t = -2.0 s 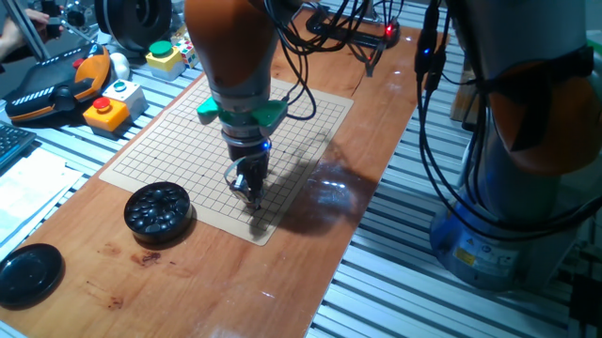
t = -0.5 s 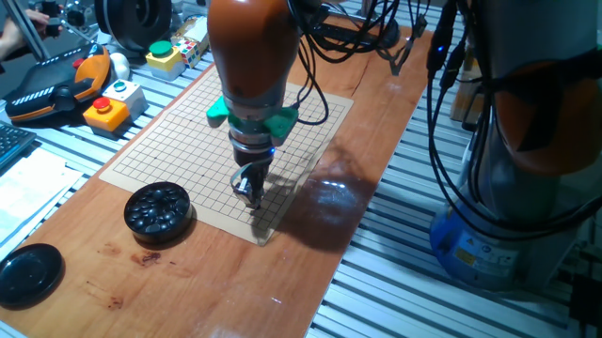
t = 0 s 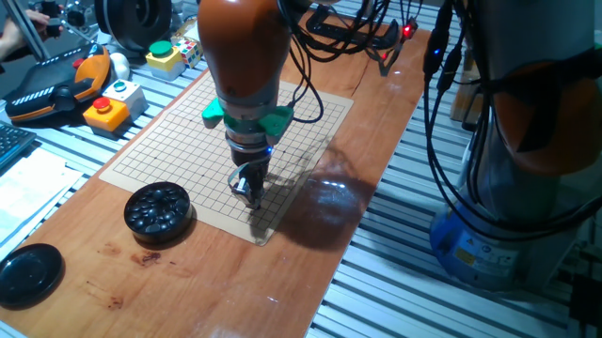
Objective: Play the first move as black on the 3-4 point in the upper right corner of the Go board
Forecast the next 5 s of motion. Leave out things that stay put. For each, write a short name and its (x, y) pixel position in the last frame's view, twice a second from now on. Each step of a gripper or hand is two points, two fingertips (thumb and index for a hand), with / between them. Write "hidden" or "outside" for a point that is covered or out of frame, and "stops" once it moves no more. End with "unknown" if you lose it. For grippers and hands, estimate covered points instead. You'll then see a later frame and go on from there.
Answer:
human hand: (45, 30)/(50, 19) (45, 30)/(50, 19) (45, 30)/(50, 19) (45, 30)/(50, 19) (44, 29)/(49, 17) (40, 25)/(46, 14) (32, 18)/(39, 7) (22, 9)/(28, 1) outside outside outside
gripper: (251, 204)/(254, 200) (251, 205)/(254, 200) (252, 205)/(255, 199) (252, 206)/(256, 199) (251, 205)/(255, 198) (247, 193)/(251, 187) (240, 177)/(240, 177) (225, 156)/(225, 156) (228, 129)/(228, 129) (239, 111)/(239, 111) (240, 107)/(240, 107)

